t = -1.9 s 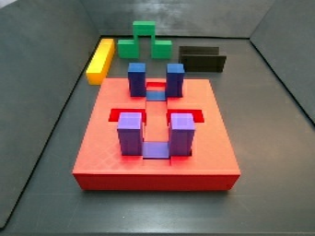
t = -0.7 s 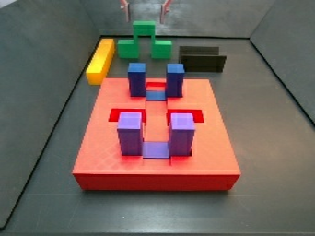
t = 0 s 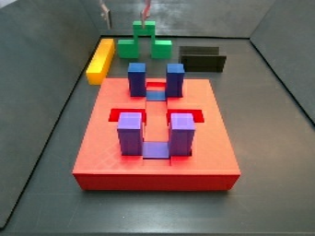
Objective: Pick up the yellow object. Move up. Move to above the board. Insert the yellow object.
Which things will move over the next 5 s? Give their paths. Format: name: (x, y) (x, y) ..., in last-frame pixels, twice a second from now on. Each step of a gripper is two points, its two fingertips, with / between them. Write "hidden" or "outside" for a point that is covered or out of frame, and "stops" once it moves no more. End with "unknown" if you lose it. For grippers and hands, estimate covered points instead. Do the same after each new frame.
gripper: (142, 27)/(110, 27) (124, 43)/(94, 43) (119, 45)/(89, 46) (119, 48)/(89, 48) (119, 54)/(90, 54) (117, 58)/(89, 58) (118, 60)/(90, 61) (117, 62)/(89, 63) (108, 63)/(96, 63) stops

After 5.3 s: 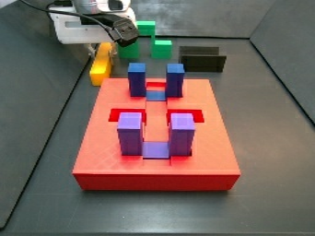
yellow bar: (102, 62) (96, 36) (87, 4) hidden hidden hidden hidden hidden (164, 24) (159, 60) (157, 79)
gripper: (110, 63)/(98, 64) (108, 49)/(94, 50) (99, 1)/(84, 2) outside outside outside outside outside (179, 18)/(151, 18) (175, 57)/(149, 58) (170, 84)/(146, 85)

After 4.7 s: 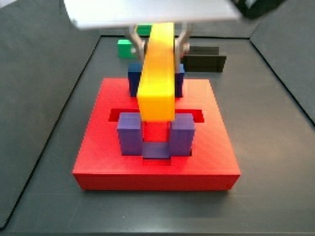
yellow bar: (158, 70) (157, 86) (157, 95) (158, 97) (158, 108) (157, 113) (156, 118) (158, 114) (158, 113) (158, 112) (159, 116)
gripper: (173, 70)/(148, 71) (169, 88)/(146, 89) (169, 89)/(146, 91) (167, 91)/(144, 93) (169, 102)/(146, 103) (167, 111)/(145, 111) (167, 115)/(146, 114) (166, 110)/(146, 110) (167, 111)/(146, 111) (168, 108)/(147, 108) (169, 110)/(148, 110)

